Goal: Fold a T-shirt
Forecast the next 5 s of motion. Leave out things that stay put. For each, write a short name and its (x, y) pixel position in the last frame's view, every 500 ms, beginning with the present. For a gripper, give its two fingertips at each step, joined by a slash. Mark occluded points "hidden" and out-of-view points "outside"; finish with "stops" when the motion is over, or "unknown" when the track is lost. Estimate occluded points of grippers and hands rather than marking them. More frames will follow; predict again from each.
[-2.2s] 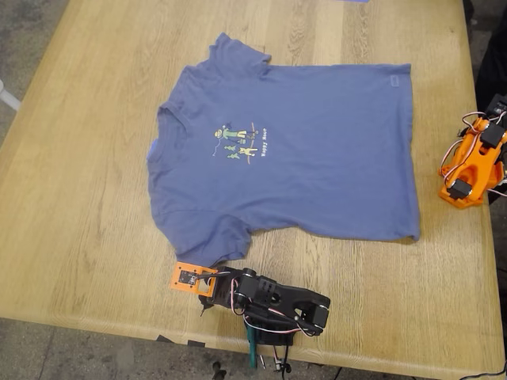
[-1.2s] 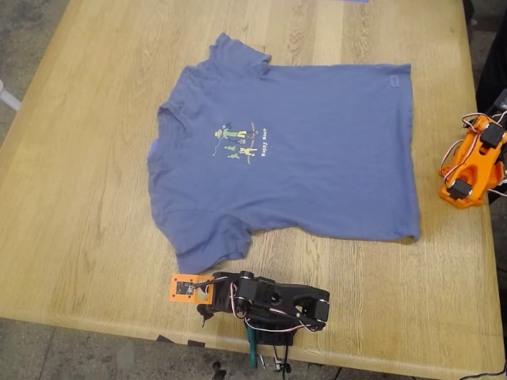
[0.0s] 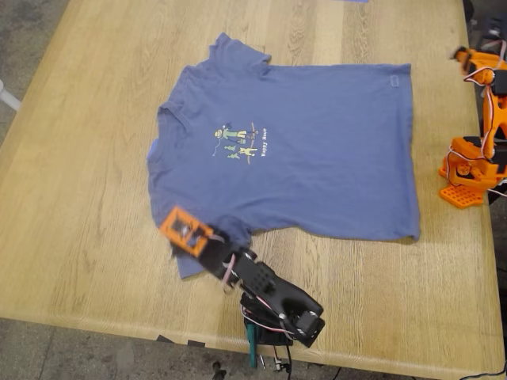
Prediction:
left gripper: (175, 249)/(179, 247) (180, 209)/(185, 204) (168, 209)/(175, 201) (157, 205)/(168, 191) (149, 196)/(165, 180) (144, 192)/(162, 176) (156, 184)/(161, 178) (159, 182)/(164, 178) (165, 179)/(170, 175) (173, 171)/(177, 167) (184, 163)/(189, 159)
right gripper: (458, 57)/(461, 52) (393, 101)/(395, 95) (357, 137)/(360, 122) (328, 150)/(329, 134) (312, 155)/(313, 140) (304, 157)/(307, 142) (301, 163)/(304, 147) (296, 179)/(299, 160) (282, 179)/(286, 160) (280, 178)/(284, 161) (282, 174)/(285, 162)

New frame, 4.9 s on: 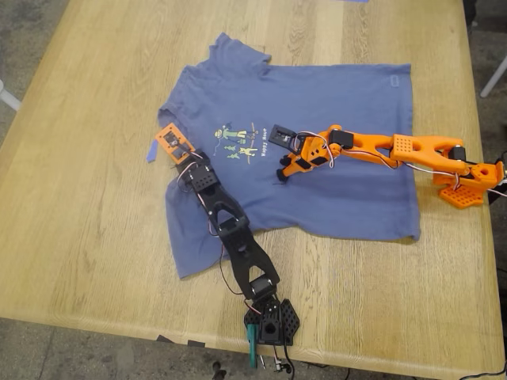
blue T-shirt: (287, 154) (292, 151) (306, 142) (324, 135) (340, 130) (342, 128) (342, 129) (342, 129) (340, 127) stops
left gripper: (181, 164)/(185, 160) (196, 158)/(201, 154) (240, 136)/(246, 135) (304, 142)/(310, 143) (358, 151)/(365, 153) (372, 170)/(378, 173) (374, 182)/(379, 185) (373, 188)/(378, 192) (368, 184)/(373, 187) (363, 178)/(368, 181) (357, 173)/(362, 175)
right gripper: (281, 176)/(284, 161) (284, 169)/(285, 164) (288, 153)/(289, 148) (304, 126)/(304, 121) (316, 104)/(315, 100) (317, 104)/(316, 99) (317, 103)/(316, 99) (317, 103)/(317, 98) (318, 102)/(317, 97) stops

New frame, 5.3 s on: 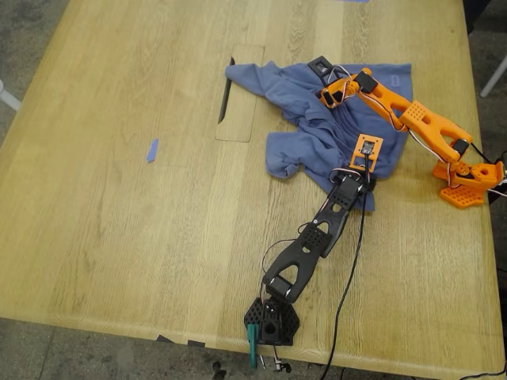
blue T-shirt: (337, 123) (337, 123) (334, 121) (324, 114) (317, 108) (317, 104) (317, 98) (323, 93) (333, 96) (342, 99) (365, 110)
left gripper: (353, 169)/(359, 172) (349, 167)/(355, 169) (345, 162)/(351, 164) (325, 145)/(331, 146) (304, 128)/(311, 128) (292, 116)/(298, 115) (291, 109)/(297, 108) (292, 100)/(299, 99) (297, 93)/(303, 92) (303, 90)/(310, 91) (331, 103)/(338, 104)
right gripper: (321, 99)/(320, 94) (324, 101)/(322, 97) (326, 103)/(325, 98) (328, 94)/(327, 90) (333, 83)/(331, 78) (341, 65)/(340, 59) (348, 46)/(348, 40) (354, 29)/(356, 22) (368, 15)/(371, 8) (387, 15)/(391, 6) (417, 29)/(420, 20)

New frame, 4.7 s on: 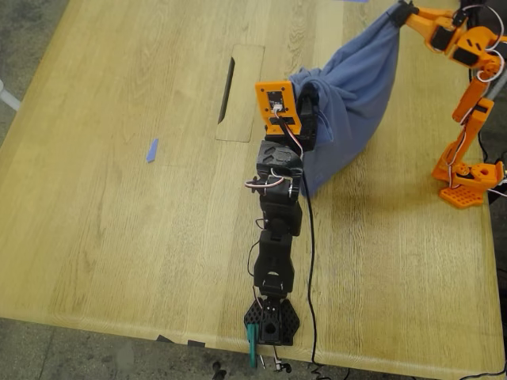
blue T-shirt: (345, 100) (377, 117) (410, 135) (399, 158) (388, 182) (373, 180) (364, 173) (359, 170) (353, 167) (342, 159) (331, 151)
left gripper: (306, 89)/(312, 90) (348, 111)/(354, 114) (391, 133)/(397, 138) (386, 140)/(392, 145) (382, 147)/(388, 151) (341, 129)/(348, 131) (319, 120)/(326, 121) (303, 134)/(310, 135) (288, 139)/(295, 139) (270, 131)/(276, 130) (252, 123)/(258, 121)
right gripper: (395, 17)/(399, 9) (431, 36)/(435, 27) (467, 55)/(470, 45) (448, 85)/(448, 75) (429, 115)/(427, 106) (395, 114)/(394, 105) (392, 93)/(393, 85) (393, 93)/(394, 85) (381, 89)/(383, 82) (362, 83)/(365, 77) (344, 77)/(347, 72)

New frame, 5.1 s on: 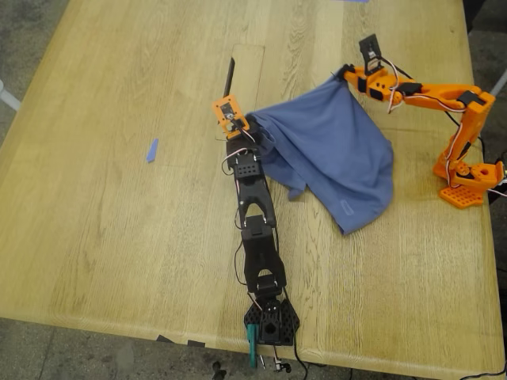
blue T-shirt: (329, 150) (321, 140) (314, 130) (315, 130) (325, 139) (332, 148) (338, 157) (341, 163) (343, 169) (344, 171) (343, 179)
left gripper: (249, 122)/(254, 120) (244, 114)/(250, 111) (239, 105)/(245, 103) (242, 107)/(248, 104) (258, 120)/(264, 118) (280, 132)/(286, 132) (300, 164)/(306, 164) (302, 179)/(311, 181) (300, 190)/(311, 194) (286, 204)/(319, 202) (311, 190)/(338, 192)
right gripper: (340, 76)/(343, 70) (335, 64)/(338, 59) (330, 53)/(334, 47) (336, 50)/(338, 44) (356, 64)/(356, 58) (380, 94)/(380, 87) (401, 119)/(400, 113) (408, 138)/(406, 132) (410, 156)/(408, 150) (405, 162)/(414, 146) (398, 149)/(403, 135)

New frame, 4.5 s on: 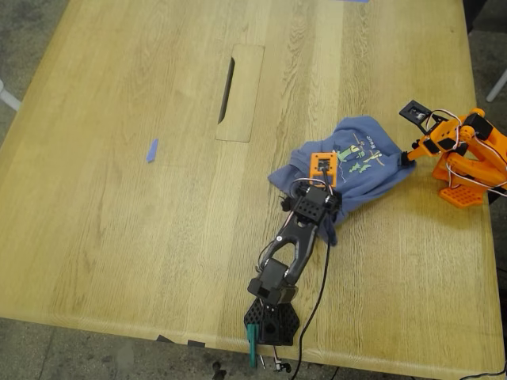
blue T-shirt: (344, 171) (343, 179) (342, 184) stops
left gripper: (286, 204)/(319, 202) (311, 190)/(338, 192) (317, 176)/(337, 179) (303, 167)/(319, 168) (293, 171)/(308, 171) (285, 172)/(299, 171) (311, 161)/(327, 162) (292, 165)/(306, 166) (242, 177)/(252, 173) (191, 236)/(195, 230) (205, 298)/(207, 293)
right gripper: (405, 162)/(414, 146) (398, 149)/(403, 135) (381, 147)/(382, 137) (362, 157)/(361, 150) (369, 153)/(368, 145) (378, 142)/(376, 136) (366, 148)/(365, 143) (376, 139)/(375, 133) (409, 118)/(410, 113) (454, 119)/(456, 115) (464, 132)/(467, 128)

